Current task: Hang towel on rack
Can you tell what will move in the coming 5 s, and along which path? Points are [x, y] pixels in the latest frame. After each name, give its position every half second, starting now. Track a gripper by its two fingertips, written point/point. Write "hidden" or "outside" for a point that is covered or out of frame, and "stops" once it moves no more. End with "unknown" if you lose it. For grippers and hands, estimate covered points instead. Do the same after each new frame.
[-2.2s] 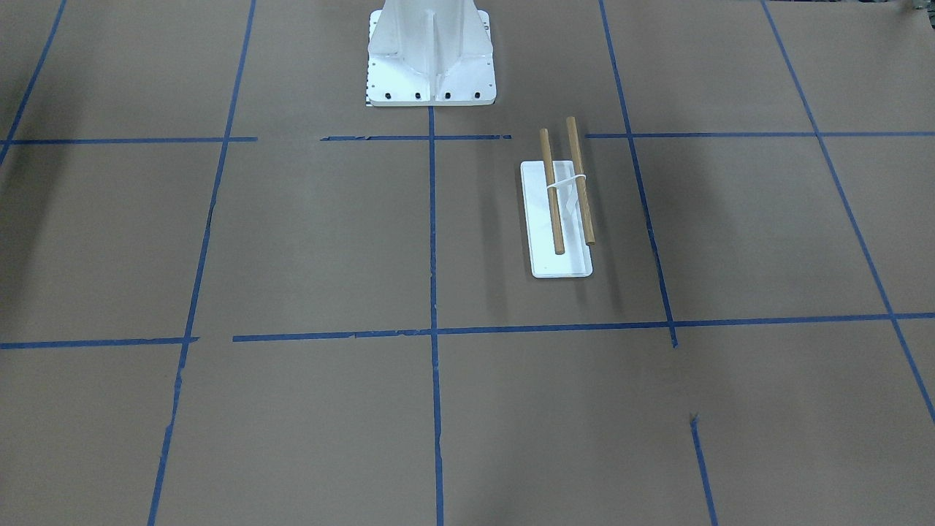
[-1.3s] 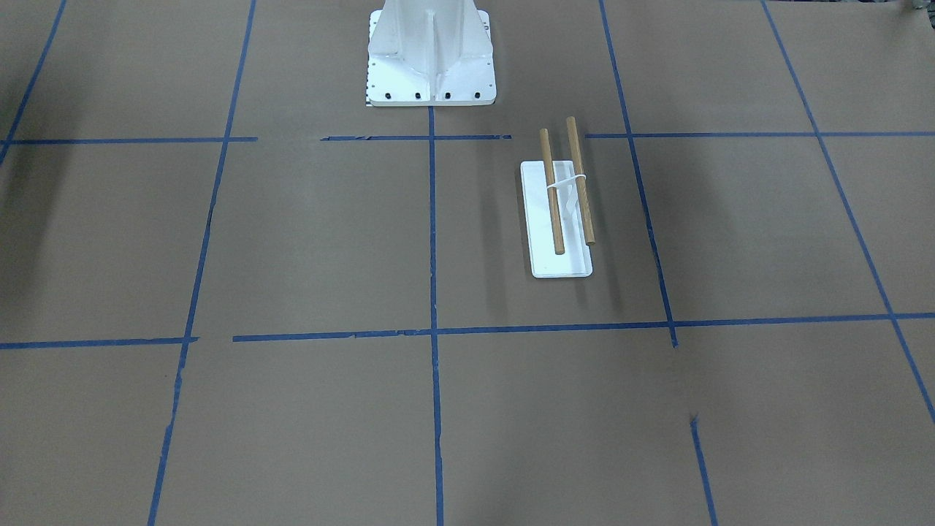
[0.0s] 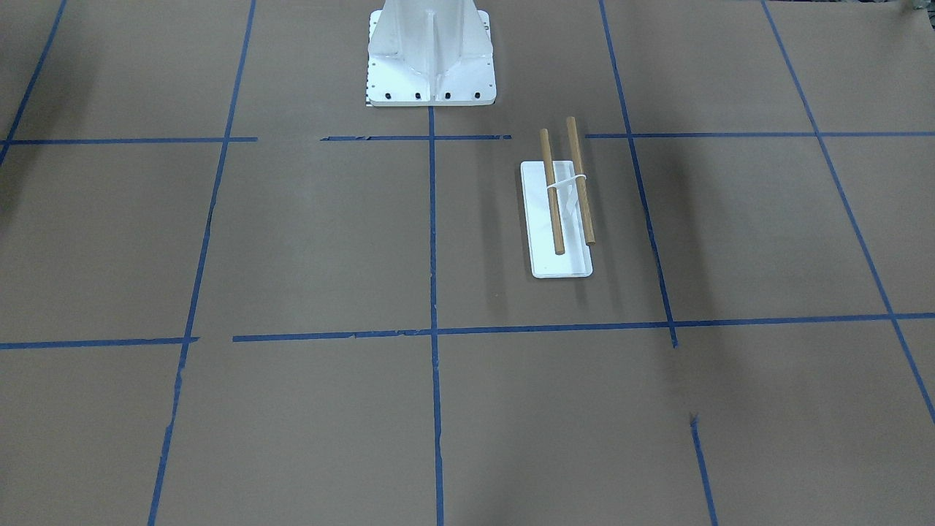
left gripper: outside outside outside outside outside outside outside outside [356, 108]/[364, 102] [363, 102]/[371, 96] [374, 98]/[382, 92]
right gripper: outside outside outside outside outside outside outside outside [494, 215]/[539, 215] [463, 201]/[507, 197] [427, 181]/[469, 174]

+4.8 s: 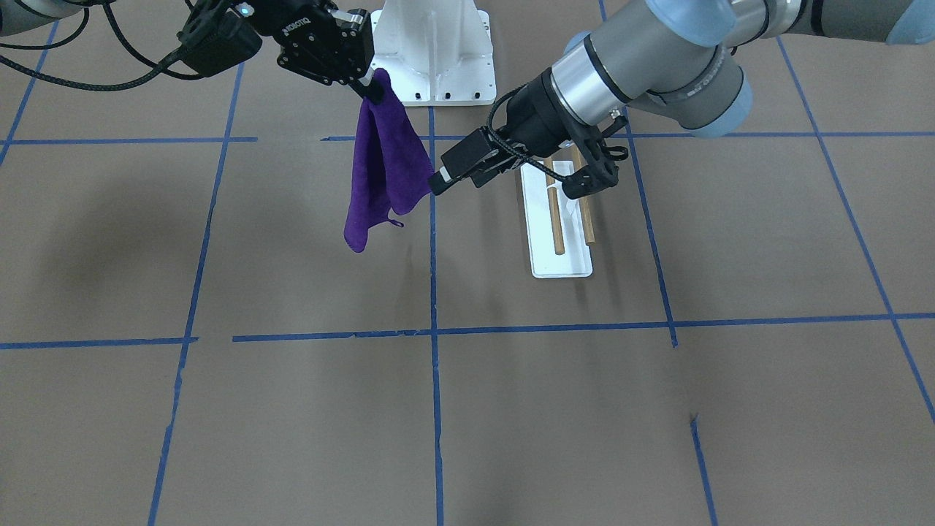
purple towel: [386, 164] [394, 169] [399, 172] [400, 172] [402, 172] [424, 181] [454, 190] [495, 192] [535, 195] [555, 196] [559, 197]
left gripper: [370, 96]/[377, 91] [380, 100]/[388, 94] [386, 102]/[395, 97] [383, 103]/[392, 98] [379, 104]/[389, 99] [346, 102]/[369, 99] [307, 100]/[345, 99] [300, 104]/[337, 104] [292, 109]/[329, 110] [283, 114]/[319, 117] [271, 120]/[308, 124]
right gripper: [434, 188]/[478, 181] [418, 173]/[458, 166] [409, 163]/[442, 157] [413, 165]/[437, 158] [417, 168]/[432, 159] [440, 153]/[450, 150] [471, 137]/[478, 140] [530, 148]/[536, 152] [589, 159]/[595, 164] [624, 172]/[637, 183] [642, 186]/[667, 207]

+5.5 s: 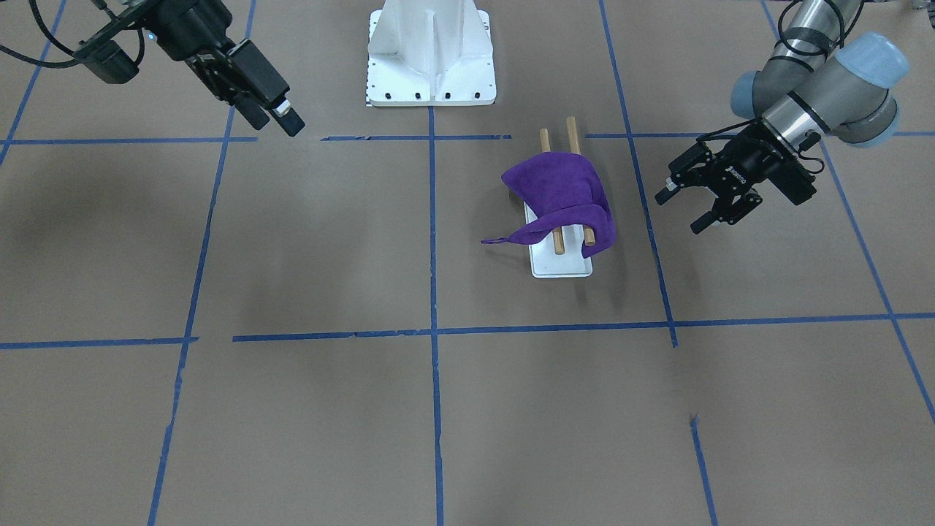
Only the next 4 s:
left gripper: [260, 126]/[297, 131] [87, 182]/[141, 183] outside outside outside outside outside outside outside
right gripper: [659, 199]/[695, 229] [765, 246]/[819, 274] outside outside outside outside outside outside outside

